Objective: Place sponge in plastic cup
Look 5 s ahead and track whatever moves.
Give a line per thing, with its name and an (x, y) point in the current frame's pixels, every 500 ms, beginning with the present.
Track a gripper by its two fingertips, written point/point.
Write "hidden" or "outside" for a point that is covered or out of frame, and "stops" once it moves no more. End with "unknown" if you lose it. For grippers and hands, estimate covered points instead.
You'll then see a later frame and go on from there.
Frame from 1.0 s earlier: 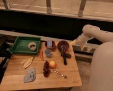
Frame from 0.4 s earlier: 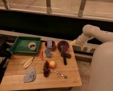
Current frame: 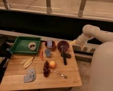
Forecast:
robot's right gripper: (71, 45)/(82, 49) (71, 45)/(82, 49) (71, 45)/(82, 49) (70, 44)/(81, 48) (61, 40)/(72, 42) (57, 38)/(67, 40) (57, 39)/(67, 41) (52, 39)/(61, 41) (46, 38)/(55, 40) (45, 39)/(55, 40) (42, 40)/(51, 41)

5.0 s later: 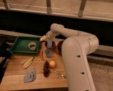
blue sponge: (50, 44) (50, 44) (50, 44) (50, 44) (48, 45) (48, 44) (48, 44) (49, 43) (48, 45) (47, 47) (47, 49)
robot's right gripper: (42, 40)/(51, 41) (44, 40)/(54, 41) (45, 41)/(54, 42) (45, 42)/(53, 43) (46, 43)/(51, 44) (49, 43)/(49, 43) (49, 39)/(49, 39) (50, 40)/(51, 40) (50, 44)/(51, 44) (47, 45)/(48, 46) (47, 47)/(49, 47)

